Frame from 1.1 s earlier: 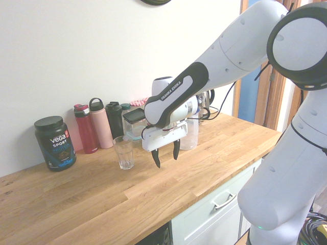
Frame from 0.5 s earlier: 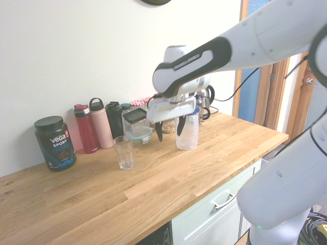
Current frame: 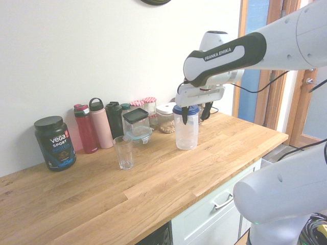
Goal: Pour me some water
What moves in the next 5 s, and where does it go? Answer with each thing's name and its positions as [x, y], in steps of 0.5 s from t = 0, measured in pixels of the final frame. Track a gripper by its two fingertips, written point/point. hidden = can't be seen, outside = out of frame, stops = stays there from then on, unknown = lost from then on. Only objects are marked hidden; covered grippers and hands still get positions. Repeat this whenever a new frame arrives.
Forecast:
clear pitcher with blue lid: [186, 127] [186, 127] [185, 126] [184, 124] [183, 120] [182, 117] [159, 121] [143, 129] [147, 130] [146, 127] [145, 124]
robot gripper: [185, 125]/[202, 120] [188, 131]/[204, 126] [186, 127]/[198, 124] [186, 124]/[196, 121] [187, 120]/[194, 118] [189, 117]/[192, 115] [167, 117]/[170, 115] [152, 121]/[154, 119] [154, 121]/[156, 119] [150, 117]/[152, 116] [147, 113]/[149, 112]

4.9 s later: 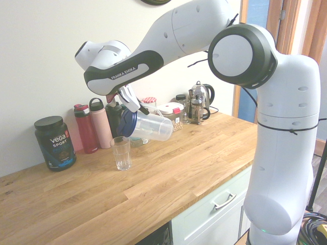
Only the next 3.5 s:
clear pitcher with blue lid: [145, 125] [144, 118] [149, 110] [171, 114] [179, 115] [185, 122] [188, 126] [189, 127]
robot gripper: [147, 114]/[149, 113] [148, 108]/[150, 106] [158, 101]/[160, 99] [180, 108]/[182, 107] [186, 113]/[188, 112] [192, 122]/[194, 120] [195, 126]/[198, 124] [196, 127]/[199, 125]

